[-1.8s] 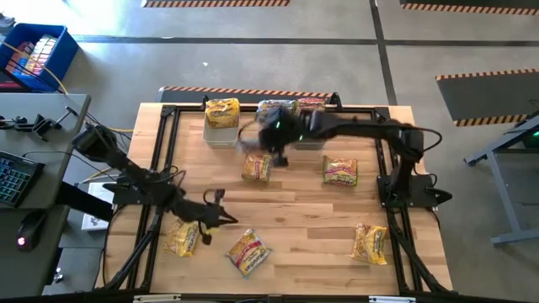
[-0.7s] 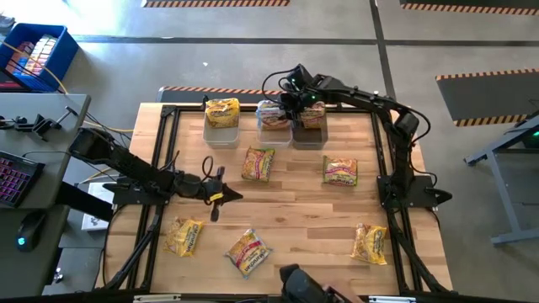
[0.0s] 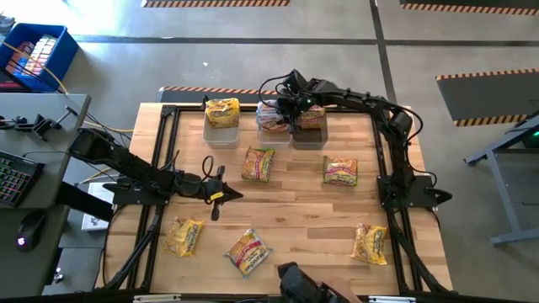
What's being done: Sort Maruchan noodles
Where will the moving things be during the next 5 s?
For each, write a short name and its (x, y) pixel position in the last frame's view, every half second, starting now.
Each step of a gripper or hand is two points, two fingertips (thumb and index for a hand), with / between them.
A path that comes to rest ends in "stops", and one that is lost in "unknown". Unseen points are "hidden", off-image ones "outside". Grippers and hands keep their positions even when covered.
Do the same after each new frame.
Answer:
yellow Maruchan noodle packet: (184, 237) (184, 237) (184, 237) (184, 237) (184, 237) (184, 237) (184, 237) (184, 237) (181, 237) (182, 237) (196, 225)
hand on the right: (325, 292)/(315, 280) (320, 290)/(306, 277) (318, 293)/(306, 282) (316, 295)/(306, 287) (313, 297)/(305, 291) outside outside outside outside outside outside
robot's left gripper: (243, 197)/(243, 197) (243, 197)/(243, 197) (243, 196)/(243, 196) (243, 196)/(243, 196) (247, 193)/(247, 193) (245, 202)/(245, 202) (219, 224)/(218, 228) (203, 219)/(204, 228) (196, 221)/(196, 228) (195, 226)/(195, 226) (203, 212)/(203, 212)
robot's right gripper: (278, 123)/(277, 120) (277, 125)/(276, 121) (281, 124)/(281, 116) (286, 116)/(286, 107) (284, 124)/(284, 124) (280, 123)/(280, 123) (278, 136)/(278, 136) (288, 161)/(288, 161) (287, 166)/(287, 166) (288, 168)/(288, 168) (286, 171)/(286, 171)

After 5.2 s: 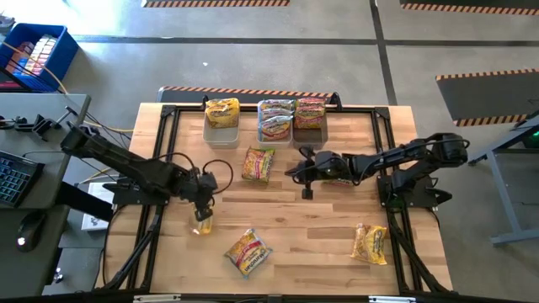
yellow Maruchan noodle packet: (202, 219) (225, 199) (232, 191) (232, 188) (232, 187) (233, 187) (231, 192) (235, 193) stops
robot's left gripper: (211, 198)/(211, 198) (228, 180)/(228, 180) (231, 170)/(231, 170) (231, 169)/(231, 169) (231, 169)/(231, 169) (232, 168)/(232, 168) (230, 169)/(230, 169) (230, 186)/(230, 192) (237, 190)/(237, 204) (243, 189)/(242, 203) (242, 190)/(240, 201)
robot's right gripper: (285, 174)/(285, 174) (271, 193)/(271, 184) (246, 204)/(252, 189) (232, 201)/(239, 187) (232, 197)/(239, 185) (229, 200)/(234, 189) (232, 201)/(233, 197) (248, 196)/(248, 191) stops

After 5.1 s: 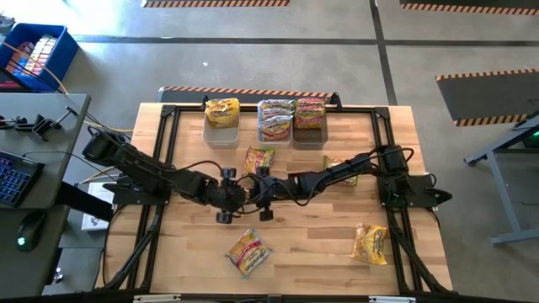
yellow Maruchan noodle packet: (237, 194) (237, 182) (234, 163) (227, 128) (225, 113) (223, 112) (221, 110) (220, 110) stops
robot's left gripper: (240, 191)/(240, 200) (235, 189)/(235, 194) (228, 160)/(228, 165) (223, 124)/(223, 128) (224, 114)/(225, 118) (222, 114)/(223, 118) (219, 114)/(220, 118) (216, 108)/(217, 112) (216, 111)/(217, 115) (215, 110)/(216, 115) (215, 115)/(216, 119)
robot's right gripper: (246, 197)/(246, 192) (250, 199)/(250, 188) (280, 189)/(280, 185) (286, 186)/(286, 185) (285, 187)/(285, 187) (285, 187)/(285, 187) (285, 190)/(285, 190) stops

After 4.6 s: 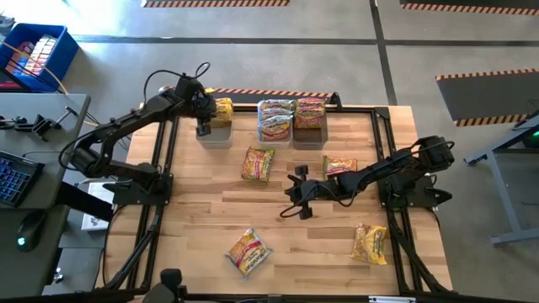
yellow Maruchan noodle packet: (218, 113) (218, 114) (218, 116) (218, 119) (217, 122) stops
robot's left gripper: (214, 110)/(215, 115) (215, 115)/(216, 119) (216, 116)/(218, 123) (214, 114)/(216, 122) (208, 114)/(210, 123) (208, 111)/(210, 119) (242, 135)/(242, 137) (250, 171)/(250, 172) (244, 167)/(244, 167) (264, 176)/(264, 176) (268, 180)/(268, 180)
robot's right gripper: (285, 192)/(285, 192) (284, 192)/(284, 192) (284, 192)/(284, 192) (284, 193)/(284, 193) (284, 193)/(284, 193) (283, 192)/(283, 192) (313, 177)/(313, 177) (321, 180)/(321, 180) (304, 172)/(305, 171) (340, 171)/(343, 165) (354, 167)/(354, 166)

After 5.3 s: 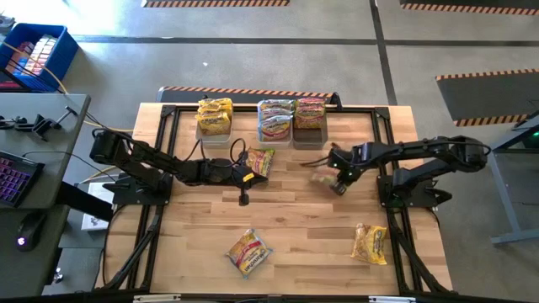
pink and green Maruchan noodle packet: (330, 175) (323, 184) (307, 187) (304, 188) (304, 188) (305, 188) (306, 188) (303, 190) (298, 192) (293, 198) (293, 198)
robot's left gripper: (268, 180)/(268, 180) (267, 184)/(267, 184) (278, 202)/(278, 202) (287, 202)/(287, 204) (290, 194)/(292, 203) (293, 196)/(293, 201) (294, 196)/(294, 196) (291, 198)/(291, 198) (284, 202)/(284, 202) (284, 207)/(284, 207) (284, 207)/(284, 207)
robot's right gripper: (342, 181)/(342, 181) (341, 170)/(341, 170) (321, 203)/(321, 203) (321, 184)/(321, 184) (318, 185)/(318, 185) (315, 186)/(315, 186) (312, 188)/(313, 184) (305, 190)/(306, 177) (304, 189)/(304, 176) (295, 184)/(296, 172) (288, 196)/(286, 186)

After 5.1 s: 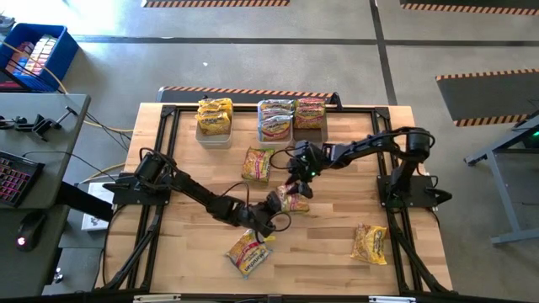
pink and green Maruchan noodle packet: (293, 198) (295, 198) (297, 198) (298, 199) (298, 199) (299, 198) (297, 195) (295, 187) (301, 191) stops
robot's left gripper: (283, 206)/(283, 206) (278, 194)/(278, 196) (274, 196)/(274, 196) (277, 210)/(277, 214) (280, 199)/(281, 211) (287, 197)/(288, 209) (282, 197)/(282, 197) (286, 184)/(286, 184) (290, 186)/(290, 186) stops
robot's right gripper: (287, 195)/(286, 187) (289, 190)/(289, 189) (305, 185)/(305, 185) (319, 193)/(319, 193) (314, 193)/(314, 193) (313, 193)/(313, 193) (312, 190)/(312, 190) (306, 189)/(307, 179) (304, 184)/(304, 172) (300, 192)/(300, 181) (297, 202)/(296, 191)

